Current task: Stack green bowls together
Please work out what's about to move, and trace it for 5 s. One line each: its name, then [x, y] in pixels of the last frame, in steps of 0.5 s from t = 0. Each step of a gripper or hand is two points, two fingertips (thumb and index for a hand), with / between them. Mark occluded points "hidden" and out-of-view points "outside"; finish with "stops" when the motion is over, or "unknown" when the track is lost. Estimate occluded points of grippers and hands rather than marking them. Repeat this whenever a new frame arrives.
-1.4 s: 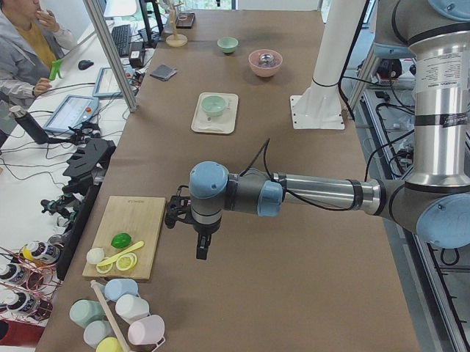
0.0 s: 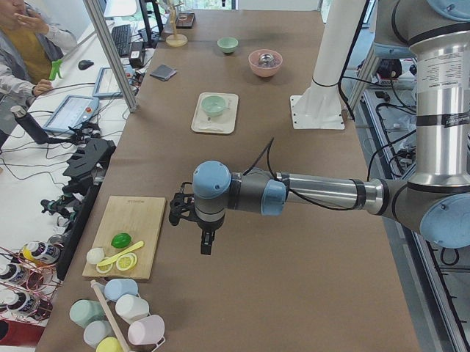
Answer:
green bowl: [228, 45] [228, 45] [228, 45] [228, 45] [228, 45] [228, 45] [227, 45] [224, 46] [212, 46] [204, 50] [204, 61]
green bowl: hidden hidden hidden hidden hidden [214, 178] [214, 178] [214, 178] [214, 178] [212, 175] [207, 164]
robot's left gripper: [207, 249]/[212, 223] [205, 244]/[209, 217] [205, 243]/[209, 216] [202, 238]/[207, 212] [199, 236]/[203, 211] [198, 236]/[201, 210] [197, 235]/[201, 210] [195, 229]/[199, 205] [197, 205]/[199, 185] [205, 194]/[208, 179] [207, 188]/[208, 184]
robot's right gripper: [224, 7]/[223, 0] [224, 8]/[223, 2] [228, 11]/[226, 6] [224, 25]/[224, 20] [224, 39]/[225, 33] [227, 41]/[227, 35] [228, 42]/[228, 38] [228, 41]/[228, 40] [217, 37]/[217, 37] [207, 47]/[207, 47] [206, 56]/[207, 56]

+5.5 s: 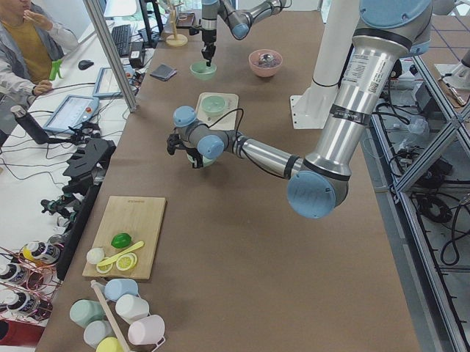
green bowl: [203, 70] [207, 87] [210, 95] [213, 101] stops
green bowl: [201, 154] [199, 138] [200, 127] [201, 117] [202, 109] [203, 100] [208, 93] [211, 94] [213, 97] stops
hand on the left: [50, 81]/[53, 87] [50, 81]/[53, 87] [50, 82]/[54, 88] [50, 82]/[54, 88] [50, 83]/[54, 88] [50, 83]/[54, 88] [42, 74]/[47, 79] [31, 50]/[36, 49] [20, 22]/[25, 16] [15, 14]/[21, 5] [15, 18]/[22, 9]
hand on the right: [34, 13]/[24, 12] [37, 15]/[28, 16] [34, 31]/[27, 37] [30, 46]/[26, 56] outside outside [34, 73]/[29, 78] [31, 50]/[24, 54] [26, 24]/[20, 25] [24, 15]/[17, 16] [23, 17]/[15, 20]
robot's left gripper: [202, 167]/[202, 166] [200, 149]/[200, 149] [203, 136]/[203, 135] [203, 129]/[203, 128] [204, 124]/[204, 123] [205, 110]/[205, 110] [210, 102]/[210, 101] [213, 100]/[213, 100] stops
robot's right gripper: [209, 66]/[209, 66] [212, 81]/[212, 81] [213, 94]/[213, 93] [214, 95]/[214, 94] [213, 92]/[215, 90] [202, 72]/[210, 68] [199, 43]/[206, 41] [202, 38]/[207, 35] stops

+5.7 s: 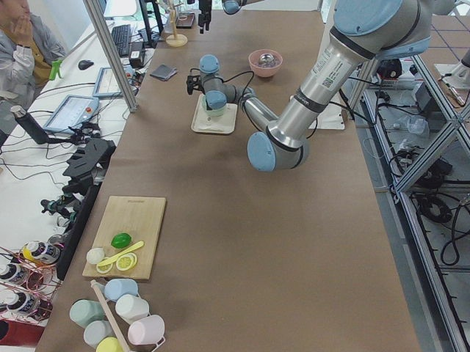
robot's left gripper: [209, 109]/[209, 96] [203, 118]/[203, 101] [194, 136]/[199, 120] [185, 174]/[196, 157] [183, 222]/[198, 202] [193, 243]/[206, 221] [195, 250]/[208, 226] [195, 250]/[208, 227] [195, 247]/[208, 224] [199, 247]/[212, 223] [199, 255]/[210, 230]
robot's right gripper: [202, 34]/[207, 31] [202, 30]/[206, 26] [203, 15]/[205, 10] [208, 8]/[208, 2] [213, 9]/[212, 3] [214, 9]/[213, 3] [217, 10]/[217, 4] [220, 10]/[220, 4] [220, 9]/[220, 3] [222, 8]/[222, 2] [224, 8]/[224, 2]

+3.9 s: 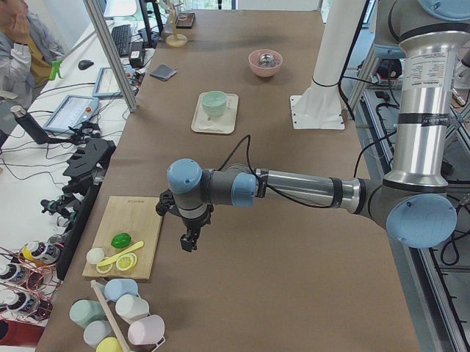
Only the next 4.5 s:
hand on the left: [14, 24]/[21, 14] [13, 25]/[20, 14] [12, 26]/[18, 14] [10, 27]/[16, 14] [9, 26]/[16, 13] [9, 26]/[16, 13] [10, 27]/[16, 15] [15, 30]/[21, 21] [22, 35]/[27, 28] [29, 41]/[34, 36]
hand on the right: [19, 21]/[10, 25] [18, 21]/[9, 26] [18, 21]/[8, 27] [17, 22]/[7, 29] [16, 22]/[7, 28] [17, 22]/[7, 28] [18, 24]/[9, 30] [23, 29]/[14, 35] [29, 36]/[22, 41] [36, 43]/[29, 48]
robot's left gripper: [195, 248]/[207, 224] [199, 246]/[212, 223] [199, 254]/[210, 229] [203, 262]/[212, 235] [209, 269]/[216, 242] [212, 261]/[215, 234] [211, 259]/[213, 231] [211, 259]/[213, 231] [209, 256]/[212, 229] [208, 253]/[211, 225]
robot's right gripper: [220, 9]/[220, 3] [222, 8]/[222, 2] [224, 8]/[224, 2] [225, 8]/[225, 3] [226, 9]/[226, 3] [226, 8]/[226, 2] [227, 8]/[227, 2] [229, 6]/[228, 0] stops

